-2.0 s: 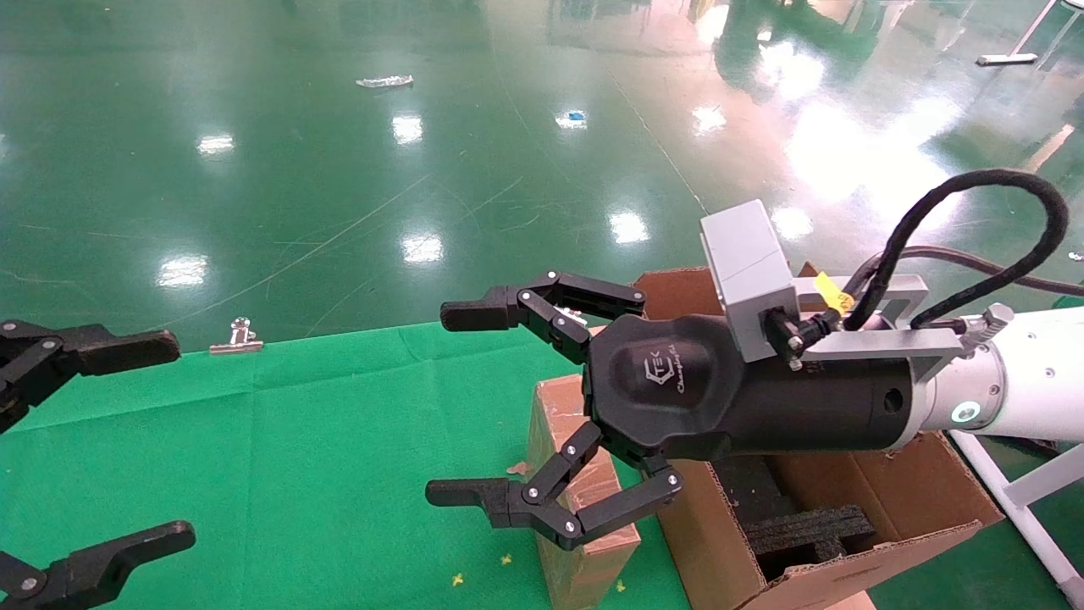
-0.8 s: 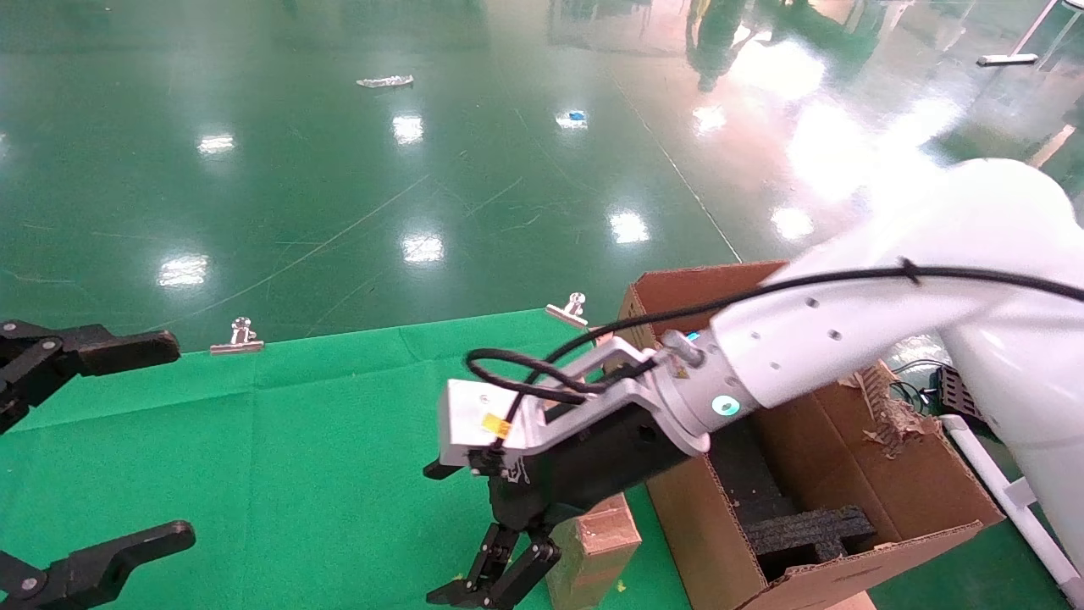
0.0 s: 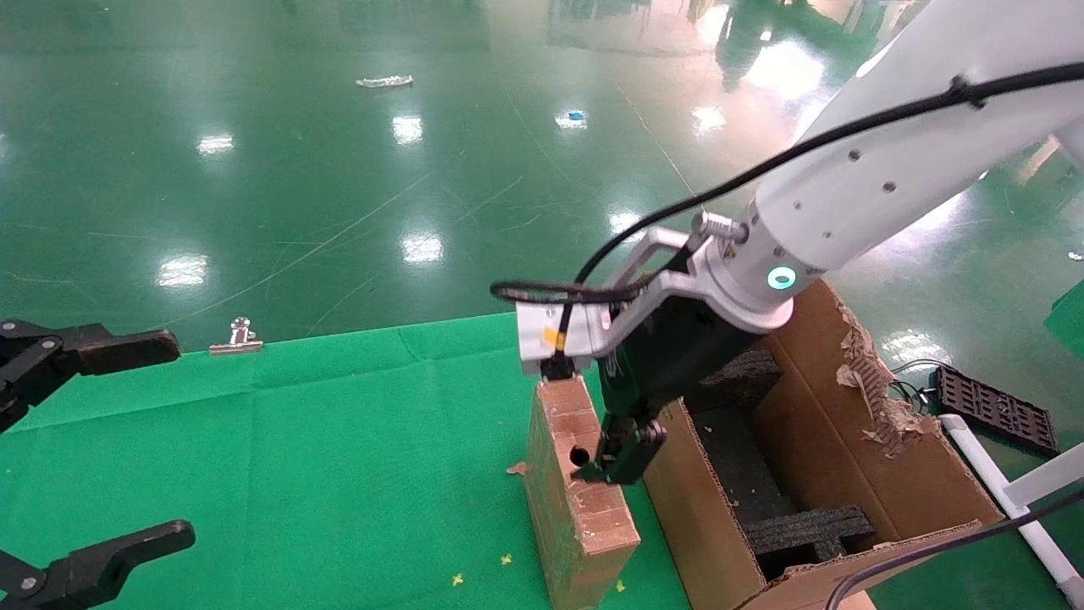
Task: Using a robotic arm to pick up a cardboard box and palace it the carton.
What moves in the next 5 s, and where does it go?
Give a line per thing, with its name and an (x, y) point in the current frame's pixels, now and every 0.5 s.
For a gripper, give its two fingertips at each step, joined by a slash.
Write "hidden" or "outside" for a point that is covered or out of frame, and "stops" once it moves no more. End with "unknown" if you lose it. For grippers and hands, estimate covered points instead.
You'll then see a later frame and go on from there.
small brown cardboard box: (578, 495) (578, 495) (578, 495) (579, 494) (583, 490) (587, 481) (602, 259) (774, 234) (829, 341) (844, 404) (832, 424)
robot's left gripper: outside/(39, 429) outside/(39, 429) outside/(39, 429) outside/(39, 429) outside/(44, 431) (75, 577)/(68, 448) (92, 530)/(89, 478) (95, 508)/(94, 497) (95, 509)/(94, 497) (92, 533)/(88, 476) (73, 581)/(66, 446)
robot's right gripper: (569, 482)/(557, 400) (578, 492)/(578, 412) (560, 488)/(601, 435) (556, 499)/(602, 453) (570, 503)/(612, 460) (581, 490)/(611, 460) (589, 295)/(602, 285) (767, 224)/(780, 218) (826, 330)/(839, 326) (849, 383)/(862, 381) (830, 417)/(841, 414)

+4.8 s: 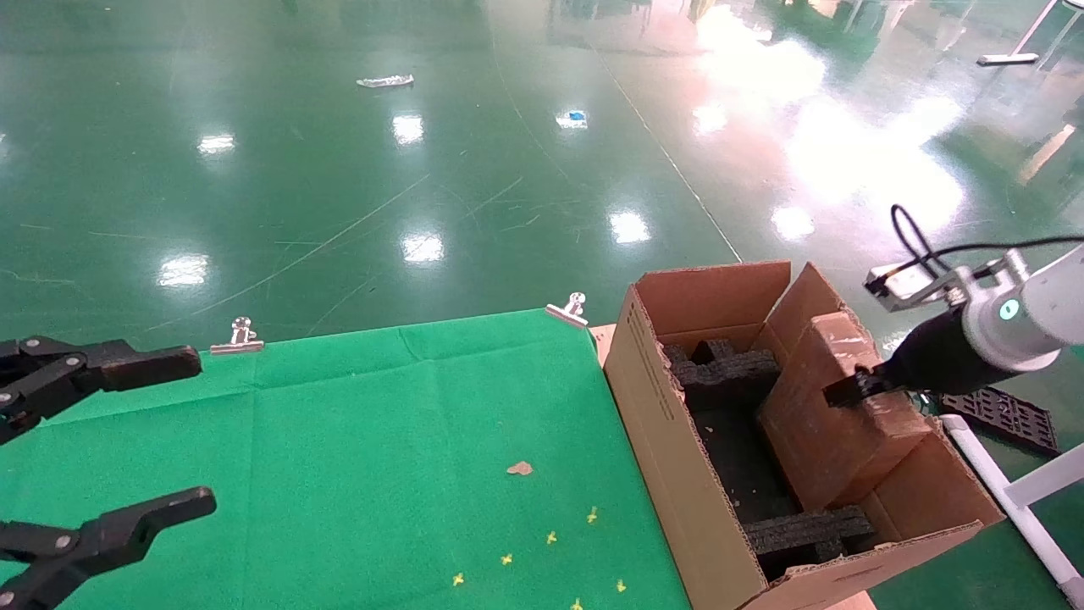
small brown cardboard box: (840, 415) (820, 437) (810, 445) (809, 444) (810, 448) (789, 456) stops
robot's left gripper: (83, 561)/(76, 457) (57, 606)/(50, 435) outside/(39, 429) stops
robot's right gripper: (840, 401)/(852, 399) (814, 440)/(824, 438) (803, 448)/(812, 445) (798, 449)/(817, 444) (792, 453)/(830, 442) (783, 444)/(832, 430) (762, 324)/(813, 311) (767, 214)/(822, 195) (684, 243)/(730, 215) (583, 305)/(618, 260) (504, 377)/(527, 303)

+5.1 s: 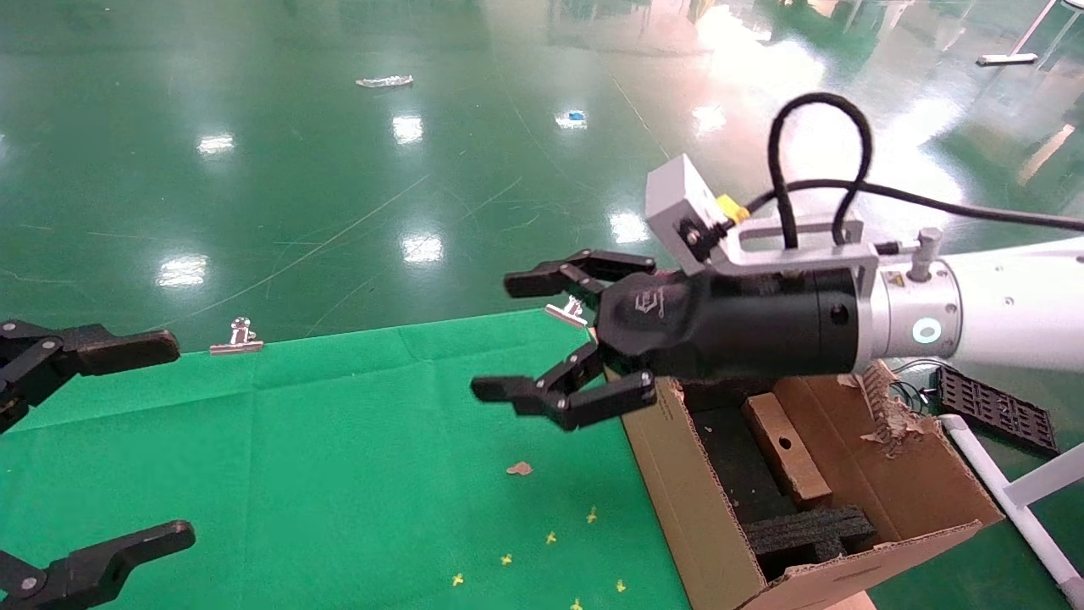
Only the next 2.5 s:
robot's right gripper: (491, 393)/(512, 312) (453, 482)/(460, 352) (451, 505)/(454, 361) (451, 498)/(456, 358) stops

